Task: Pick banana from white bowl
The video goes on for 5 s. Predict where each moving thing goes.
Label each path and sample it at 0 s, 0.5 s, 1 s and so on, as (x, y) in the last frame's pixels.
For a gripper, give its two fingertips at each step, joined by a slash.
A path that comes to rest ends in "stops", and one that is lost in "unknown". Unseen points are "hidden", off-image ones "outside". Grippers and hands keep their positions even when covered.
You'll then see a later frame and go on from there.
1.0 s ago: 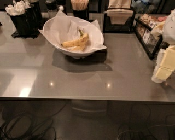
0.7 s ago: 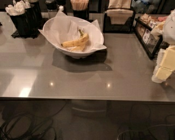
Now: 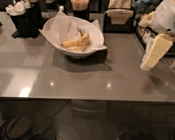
robot gripper: (144, 68)/(140, 24) (123, 58)/(117, 21) (115, 52)/(109, 19) (113, 48)/(109, 16) (112, 44)/(108, 14) (106, 42)/(104, 20) (98, 41)/(94, 22) (89, 40)/(85, 22) (83, 38)/(79, 22) (83, 43)/(79, 28) (83, 47)/(78, 33)

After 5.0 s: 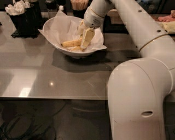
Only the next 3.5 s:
yellow banana: (77, 42) (77, 42) (77, 42) (78, 42) (81, 43) (87, 37) (92, 32) (96, 28)
robot gripper: (83, 47)/(78, 33) (82, 49)/(77, 35) (82, 51)/(77, 37) (82, 51)/(79, 39) (84, 49)/(83, 41) (91, 46)/(90, 38) (97, 42)/(96, 34) (102, 40)/(101, 32)

